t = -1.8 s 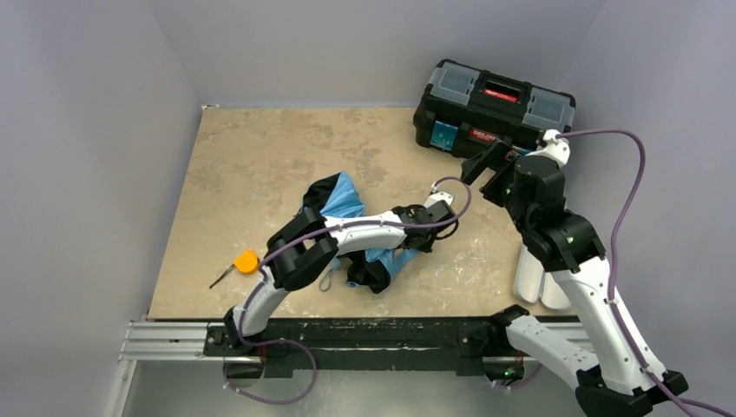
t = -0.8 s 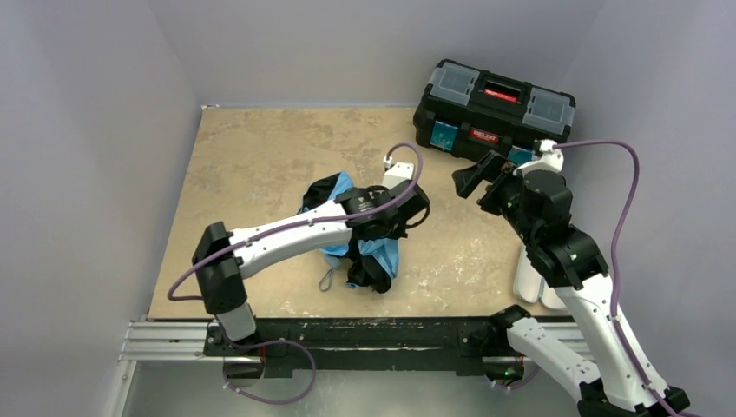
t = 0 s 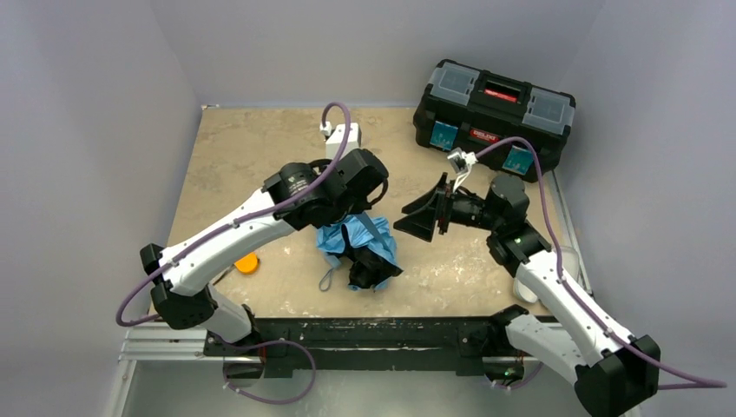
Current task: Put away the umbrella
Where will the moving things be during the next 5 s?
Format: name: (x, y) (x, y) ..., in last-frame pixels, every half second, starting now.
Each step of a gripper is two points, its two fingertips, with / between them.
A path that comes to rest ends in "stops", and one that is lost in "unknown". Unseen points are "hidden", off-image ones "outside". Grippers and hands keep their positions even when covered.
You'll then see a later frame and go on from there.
robot's left gripper: (356, 196)/(358, 196) (350, 172)/(351, 172) (344, 168)/(345, 168) (339, 157)/(340, 157) (302, 184)/(303, 184) (343, 186)/(344, 187) (344, 184)/(345, 185) (345, 181)/(346, 182) (346, 179)/(346, 181) (307, 182)/(337, 202) (301, 218)/(333, 232)
robot's right gripper: (394, 223)/(401, 209) (365, 223)/(372, 204) (354, 202)/(364, 182) (330, 185)/(337, 168) (344, 209)/(344, 176) (340, 208)/(327, 190) (343, 193)/(335, 189) (342, 197)/(333, 194) (336, 195)/(334, 195) (344, 176)/(343, 176) (334, 147)/(335, 147)

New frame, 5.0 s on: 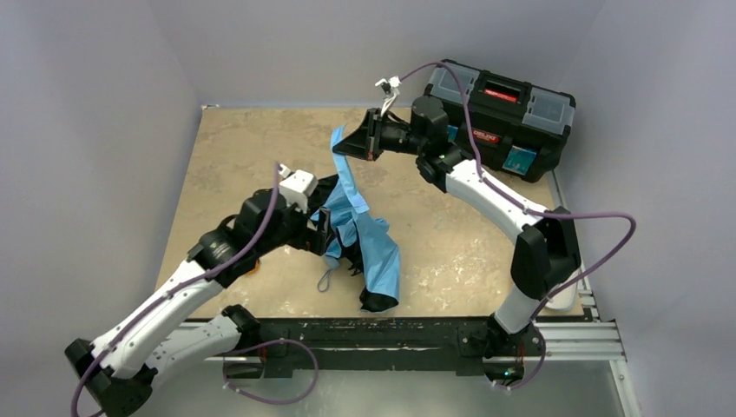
blue and black folding umbrella: (357, 238) (359, 238) (364, 227) (364, 240) (364, 258) (365, 251) (369, 245) (378, 257) (384, 257) (389, 257) (389, 252)
robot's left gripper: (302, 219)/(335, 233) (320, 230)/(349, 243) (347, 231)/(362, 237) (358, 250)/(362, 253) (352, 270)/(356, 274) (355, 260)/(359, 264) (358, 253)/(361, 258) (352, 249)/(376, 274) (337, 249)/(367, 268) (344, 253)/(372, 268) (371, 252)/(380, 258)
robot's right gripper: (334, 148)/(334, 147) (337, 145)/(337, 145) (347, 162)/(347, 162) (348, 155)/(349, 155) (343, 156)/(343, 156) (313, 177)/(313, 177) (329, 188)/(329, 188) (343, 219)/(344, 219) stops

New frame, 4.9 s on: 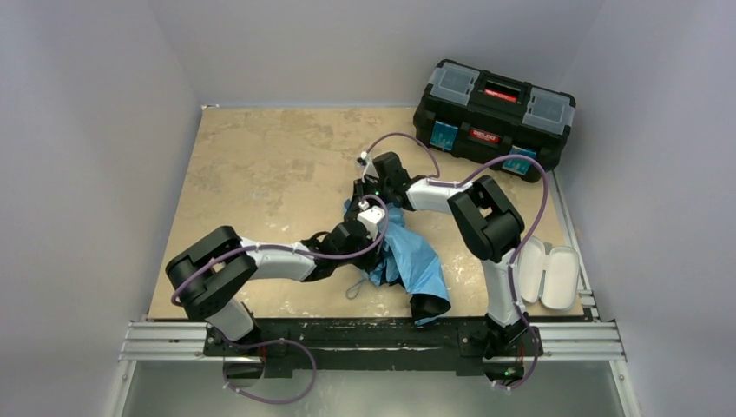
blue and black folding umbrella: (393, 257) (366, 228) (344, 205) (347, 205) (350, 205) (361, 203) (374, 210) (377, 236) (391, 252) (396, 243) (364, 217)
robot's left gripper: (372, 252)/(381, 258) (340, 231)/(349, 238) (325, 167)/(333, 175) (316, 208)/(346, 225) (295, 195)/(328, 197) (319, 199)/(348, 202) (346, 206)/(351, 207) (337, 248)/(354, 253) (348, 251)/(372, 258) (362, 248)/(364, 248) (337, 211)/(339, 212)
robot's right gripper: (345, 218)/(346, 218) (326, 180)/(327, 180) (308, 131)/(309, 131) (350, 176)/(350, 176) (345, 158)/(346, 158) (348, 157)/(348, 157) (349, 159)/(350, 159) (352, 154)/(353, 154) (353, 158)/(353, 158) (352, 156)/(353, 156) (335, 116)/(336, 116)

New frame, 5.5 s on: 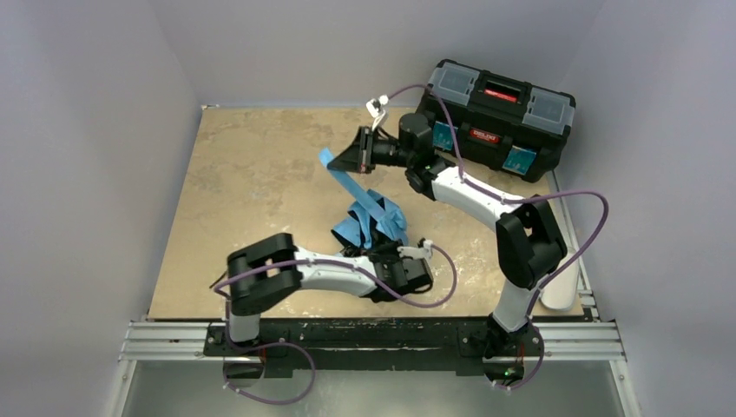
blue and black folding umbrella: (377, 236) (380, 252) (380, 269) (384, 276) (386, 277) (390, 277) (394, 278) (373, 229) (381, 248) (378, 250) (375, 256)
robot's left gripper: (366, 239)/(367, 241) (370, 253)/(372, 258) (360, 254)/(378, 283) (349, 252)/(372, 283) (339, 252)/(366, 276) (361, 277)/(383, 301) (381, 284)/(383, 287) (355, 237)/(357, 240) (361, 247)/(362, 250) (351, 239)/(365, 267) (349, 242)/(370, 273)
robot's right gripper: (329, 164)/(329, 164) (354, 227)/(355, 227) (355, 229)/(356, 229) (355, 228)/(355, 228) (353, 225)/(354, 225) (354, 226)/(355, 226) (350, 214)/(350, 214) (325, 150)/(325, 150) (344, 222)/(345, 222) stops

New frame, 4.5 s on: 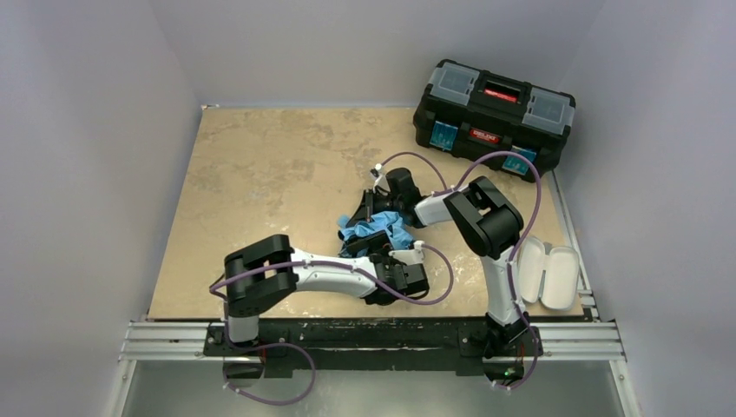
robot's left gripper: (351, 240)/(365, 267) (349, 242)/(370, 273) (326, 227)/(356, 249) (344, 252)/(368, 271) (358, 271)/(373, 289) (355, 262)/(360, 269) (360, 247)/(361, 254) (366, 256)/(367, 264) (363, 252)/(373, 283) (359, 243)/(380, 275) (348, 241)/(373, 266)
robot's right gripper: (347, 227)/(348, 227) (347, 226)/(348, 226) (347, 226)/(348, 226) (348, 224)/(348, 224) (348, 225)/(349, 225) (343, 212)/(344, 212) (328, 183)/(328, 183) (348, 234)/(349, 234) stops

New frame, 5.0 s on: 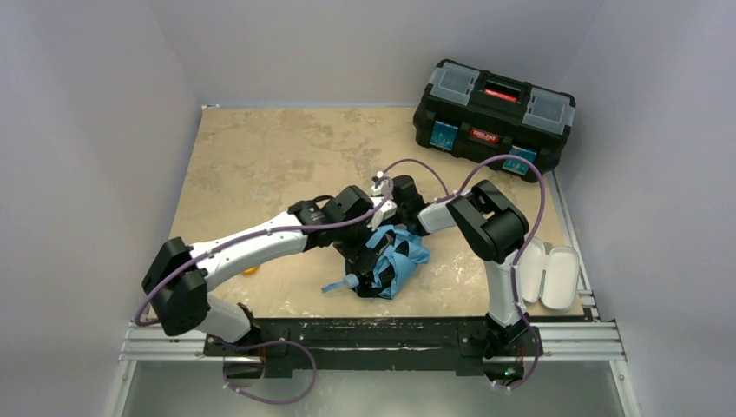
blue and black folding umbrella: (383, 260) (377, 246) (372, 231) (368, 223) (374, 248) (375, 259) (374, 261) (374, 260) stops
robot's left gripper: (350, 243)/(374, 267) (362, 263)/(379, 281) (362, 261)/(367, 266) (347, 222)/(350, 228) (358, 252)/(359, 257) (355, 251)/(360, 267) (353, 259)/(363, 287) (347, 249)/(373, 277) (334, 257)/(363, 271) (358, 268)/(369, 273) (351, 261)/(357, 266)
robot's right gripper: (350, 235)/(351, 235) (350, 235)/(351, 235) (343, 221)/(344, 221) (319, 170)/(320, 170) (334, 208)/(334, 208) (347, 232)/(348, 232) (347, 232)/(348, 232) (347, 231)/(348, 231) (347, 231)/(347, 231) stops

